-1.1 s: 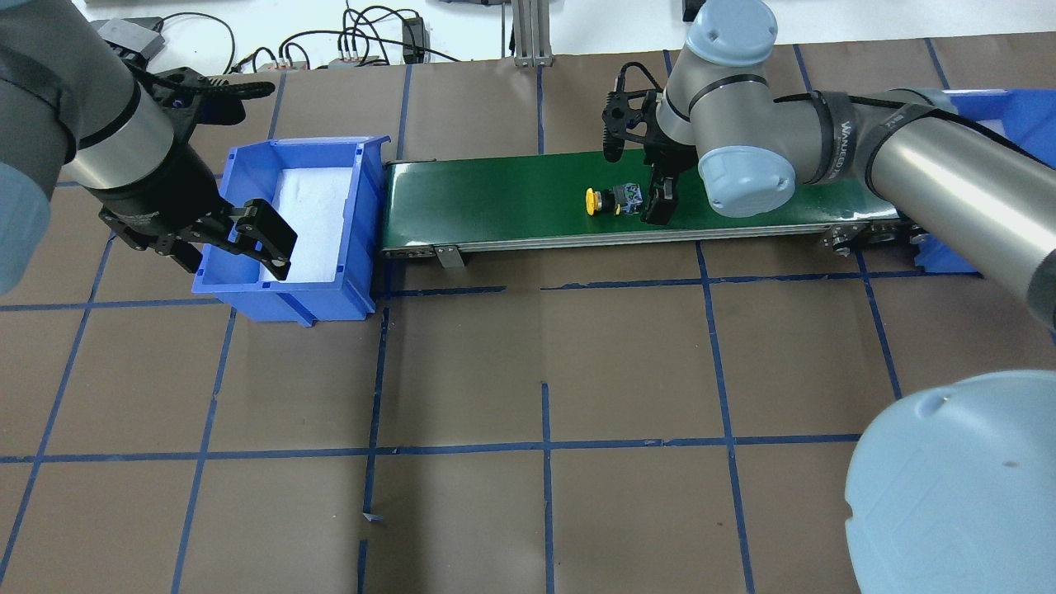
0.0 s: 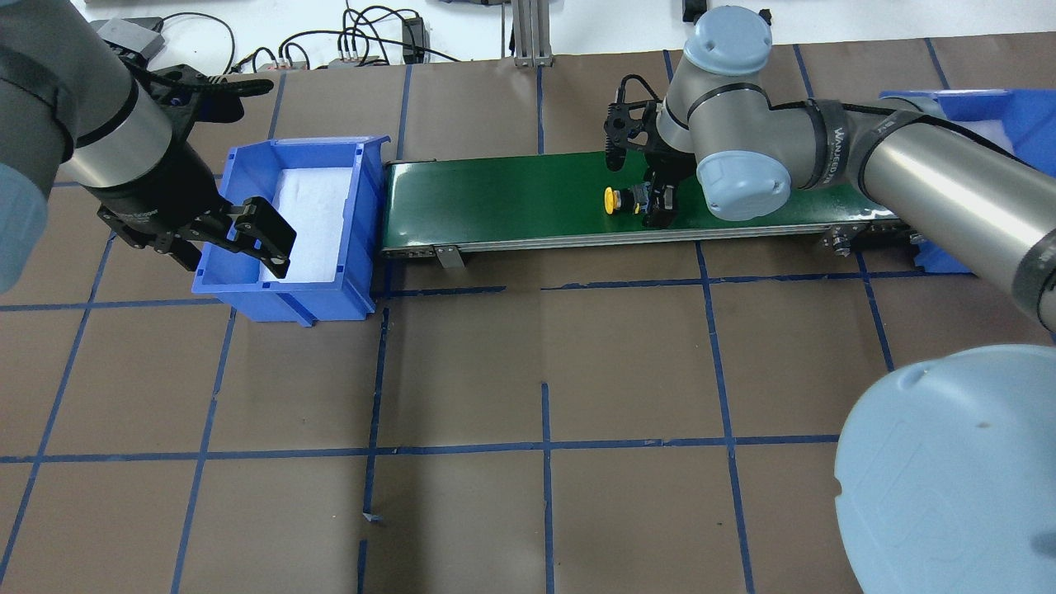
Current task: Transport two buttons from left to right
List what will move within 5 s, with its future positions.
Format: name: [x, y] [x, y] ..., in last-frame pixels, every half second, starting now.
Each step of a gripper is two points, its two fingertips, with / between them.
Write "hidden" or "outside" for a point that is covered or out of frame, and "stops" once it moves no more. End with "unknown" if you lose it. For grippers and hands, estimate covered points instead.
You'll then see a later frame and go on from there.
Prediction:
yellow-capped push button: [632, 200] [651, 188] [729, 142] [881, 112] [977, 121] [1043, 143] [1029, 152] [1015, 159] stops
robot's left gripper: [202, 264]/[283, 270] [210, 267]/[290, 274] [215, 266]/[295, 275] [212, 263]/[293, 272] [211, 263]/[292, 273] [209, 262]/[289, 272] [207, 260]/[287, 270] [205, 257]/[285, 267] [201, 256]/[284, 266] [223, 259]/[307, 263] [227, 260]/[310, 264]
robot's right gripper: [649, 223]/[650, 182] [656, 206]/[656, 183] [748, 153]/[753, 129] [904, 129]/[921, 110] [1021, 155]/[1050, 148] [1047, 162]/outside [1022, 173]/[1050, 175] [1010, 178]/[1038, 179] stops

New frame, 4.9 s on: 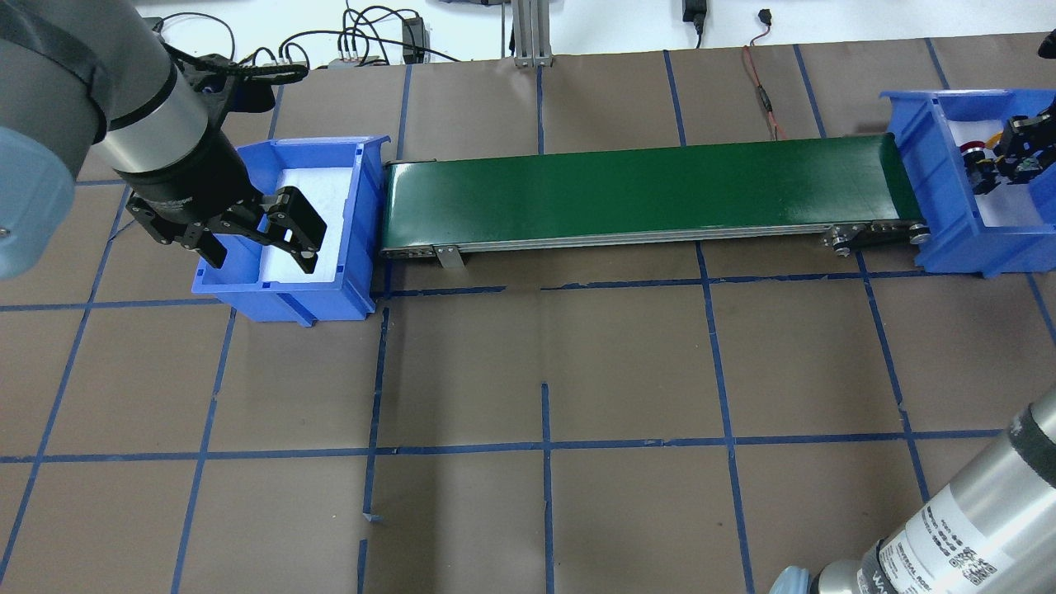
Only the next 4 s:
robot's right gripper: [1009, 172]/[1037, 171] [1002, 169]/[1030, 168] [997, 170]/[1026, 169] [994, 169]/[1030, 169] [997, 142]/[1041, 139] [962, 76]/[1033, 61] [889, 57]/[961, 33] [801, 109]/[876, 84] [798, 172]/[879, 148]

